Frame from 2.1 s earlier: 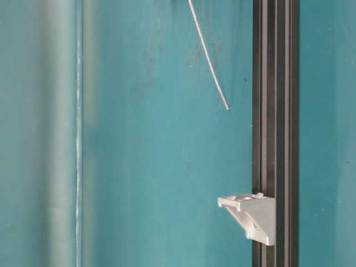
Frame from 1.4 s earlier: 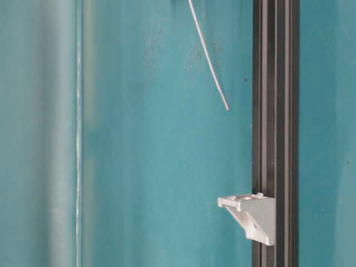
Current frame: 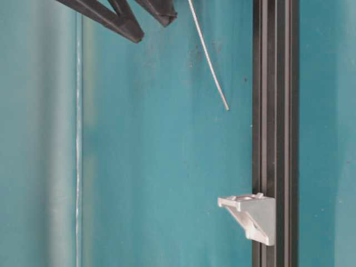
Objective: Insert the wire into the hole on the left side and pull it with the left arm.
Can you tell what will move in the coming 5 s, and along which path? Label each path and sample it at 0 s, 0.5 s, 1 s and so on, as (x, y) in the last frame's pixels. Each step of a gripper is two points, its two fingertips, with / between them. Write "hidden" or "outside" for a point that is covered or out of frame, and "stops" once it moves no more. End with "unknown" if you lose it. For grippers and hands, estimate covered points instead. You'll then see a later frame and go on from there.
thin white wire: (207, 55) (207, 55) (207, 55) (207, 55) (200, 63) (184, 60) (144, 49) (113, 37) (82, 25) (111, 34) (218, 61)
right gripper: (140, 41)/(169, 24) (154, 48)/(185, 33) (169, 56)/(202, 43) (184, 63)/(218, 52) (198, 60)/(203, 58) (181, 54)/(186, 52) (151, 45)/(156, 43) outside outside outside (217, 36)/(224, 34)

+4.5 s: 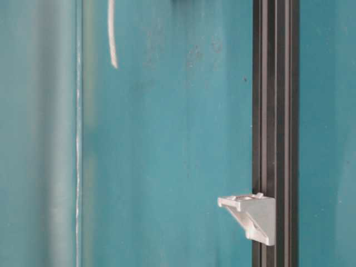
thin white wire: (111, 34) (219, 61) (234, 71) (236, 73) (238, 80) (249, 83) (251, 85) (251, 91) (247, 102) (247, 110) (249, 124)
right gripper: outside (217, 36)/(224, 35) (233, 57)/(240, 56) (234, 60)/(241, 59) (236, 67)/(244, 66) (248, 70)/(255, 69) (249, 72)/(256, 70) (248, 79)/(255, 78) (244, 95)/(251, 93) (245, 104)/(252, 103) (247, 120)/(254, 119)

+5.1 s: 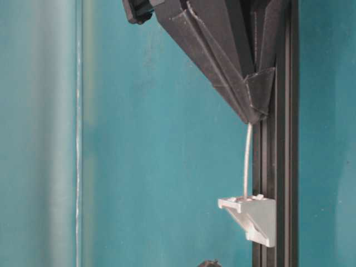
thin white wire: (250, 126) (250, 133) (251, 153) (252, 171) (252, 178) (252, 185) (253, 186) (253, 186) (259, 163) (267, 137) (277, 129)
right gripper: (247, 123)/(254, 122) (247, 133)/(255, 131) (248, 154)/(256, 153) (249, 173)/(256, 173) (249, 183)/(256, 184) (249, 194)/(256, 194) (249, 196)/(256, 197) (249, 196)/(256, 197) (249, 187)/(285, 191) (248, 175)/(313, 183) (231, 163)/(291, 168)
left gripper: (207, 260)/(215, 261) (207, 260)/(215, 261) (208, 260)/(217, 261) (211, 258)/(219, 260) (218, 247)/(227, 249) (226, 236)/(235, 239) (228, 228)/(238, 233) (244, 241)/(260, 248) (247, 253)/(261, 257) (245, 261)/(254, 261) outside

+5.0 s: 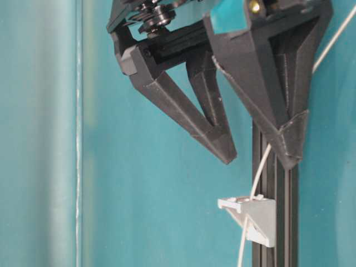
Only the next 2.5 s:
thin white wire: (277, 129) (278, 129) (280, 130) (282, 134) stops
right gripper: (230, 162)/(290, 167) (230, 162)/(290, 167) (229, 162)/(289, 167) (215, 158)/(272, 164) (165, 145)/(212, 149) (141, 139)/(182, 144)

